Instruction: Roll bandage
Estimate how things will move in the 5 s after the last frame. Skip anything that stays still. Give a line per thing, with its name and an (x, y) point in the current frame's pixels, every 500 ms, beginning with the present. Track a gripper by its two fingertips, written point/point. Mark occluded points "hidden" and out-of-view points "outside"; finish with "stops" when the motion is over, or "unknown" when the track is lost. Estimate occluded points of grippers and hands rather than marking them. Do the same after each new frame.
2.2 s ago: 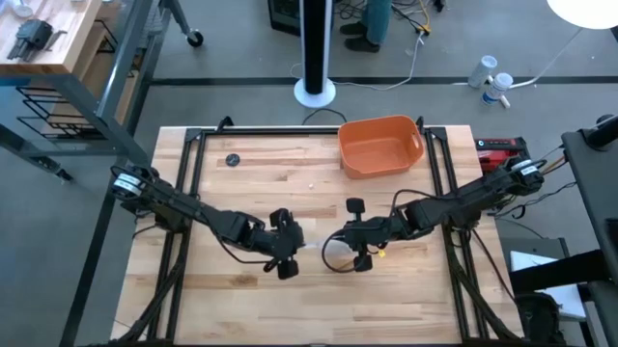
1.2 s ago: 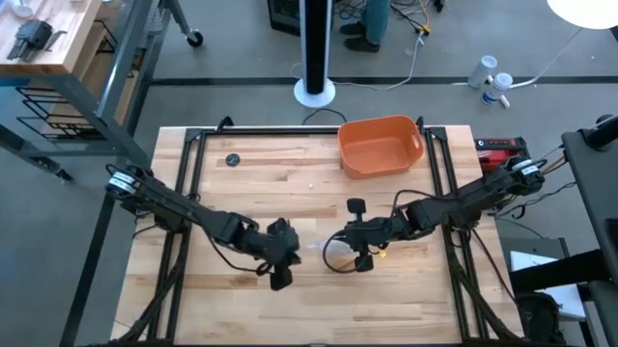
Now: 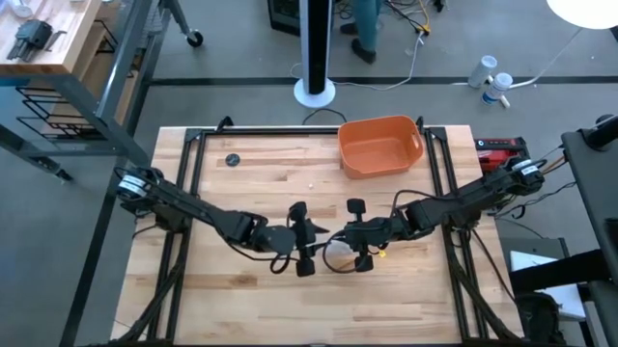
robot's left gripper: (329, 232)/(331, 241) (332, 231)/(333, 240) (334, 233)/(335, 239) (335, 240)/(335, 240) (335, 238)/(335, 239) (337, 238)/(337, 238) (339, 238)/(339, 239) (337, 235)/(337, 241) (338, 240)/(338, 241) stops

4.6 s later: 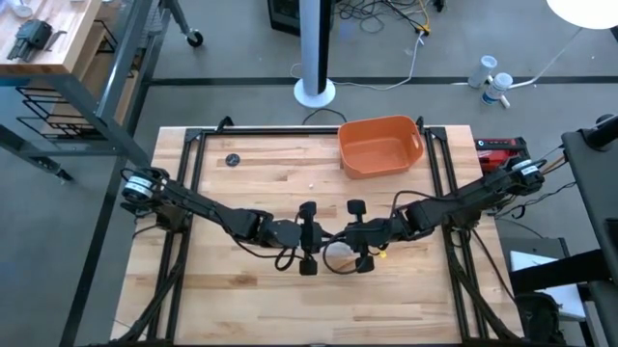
robot's left gripper: (336, 238)/(336, 241) (336, 241)/(336, 242) (335, 238)/(335, 243) (333, 240)/(333, 241) (330, 241)/(330, 242) (326, 242)/(326, 242) (321, 244)/(321, 244) (310, 251)/(310, 251) (295, 257)/(295, 257) (308, 240)/(308, 240) (324, 232)/(326, 240)

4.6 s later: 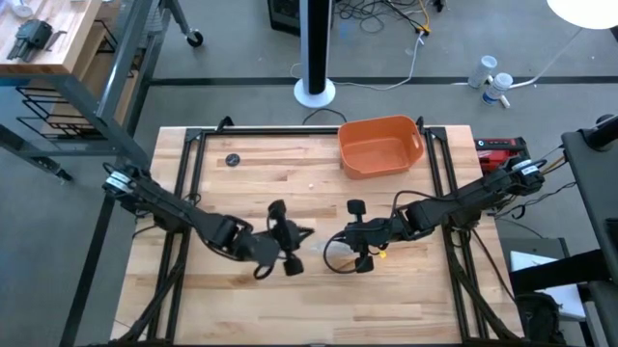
robot's left gripper: (314, 230)/(314, 231) (327, 232)/(329, 241) (332, 233)/(333, 241) (333, 234)/(334, 241) (334, 237)/(335, 239) (332, 242)/(332, 243) (330, 243)/(330, 243) (322, 241)/(323, 244) (318, 244)/(318, 244) (319, 244)/(319, 244) (308, 246)/(308, 246)

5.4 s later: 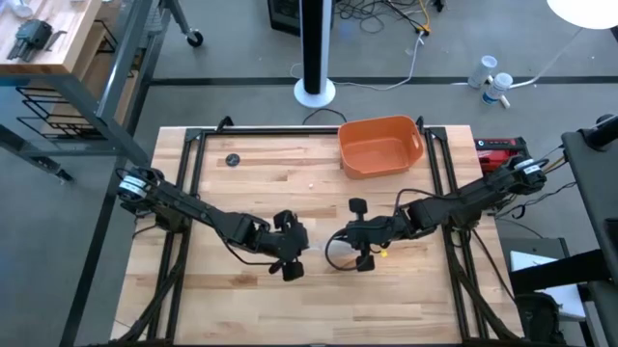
robot's left gripper: (307, 247)/(307, 248) (303, 249)/(303, 249) (300, 251)/(300, 252) (294, 262)/(295, 264) (319, 233)/(319, 234) (331, 236)/(332, 244) (334, 232)/(335, 238) (336, 236)/(337, 242) stops

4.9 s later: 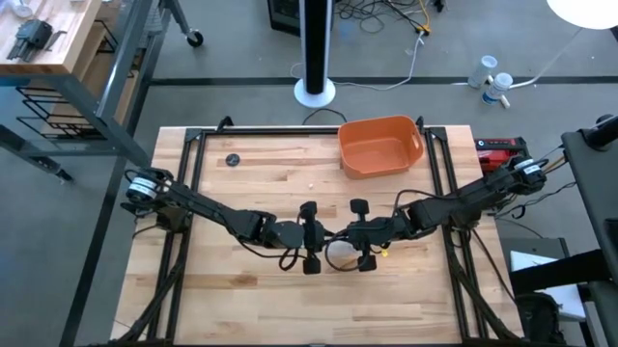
white bandage: (337, 247) (338, 247) (338, 247) (337, 247) (336, 247) (336, 247) (332, 244) (327, 237) (321, 234) (319, 246) (318, 251)
robot's left gripper: (337, 236)/(337, 239) (337, 239)/(337, 241) (336, 239)/(336, 240) (332, 241)/(332, 243) (328, 243)/(328, 243) (312, 248)/(312, 248) (303, 254)/(303, 254) (302, 236)/(302, 236) (302, 236)/(302, 236) (304, 242)/(304, 242) (305, 243)/(305, 243)
robot's right gripper: (337, 239)/(337, 239) (337, 239)/(337, 239) (337, 238)/(337, 238) (336, 238)/(336, 238) (337, 237)/(337, 237) (337, 237)/(337, 237) (337, 237)/(337, 237) (338, 239)/(337, 233) (330, 242)/(329, 230) (314, 247)/(312, 235) (310, 254)/(307, 246)

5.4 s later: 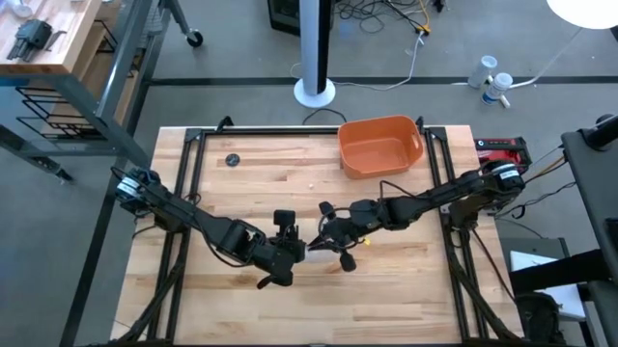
white bandage: (318, 254) (320, 254) (323, 248) (332, 244) (331, 245) (328, 248) (327, 247) stops
robot's left gripper: (305, 243)/(305, 243) (301, 245)/(301, 245) (296, 241)/(296, 242) (313, 237)/(314, 243) (320, 232)/(321, 244) (323, 235)/(323, 240) (323, 241)/(323, 241) (322, 244)/(322, 244) stops
robot's right gripper: (309, 250)/(309, 248) (312, 249)/(312, 249) (315, 241)/(315, 241) (327, 236)/(327, 236) (330, 237)/(330, 237) (328, 238)/(328, 238) (330, 241)/(329, 234) (336, 246)/(334, 236) (338, 244)/(337, 239) (343, 242)/(343, 240) (350, 244)/(350, 243)

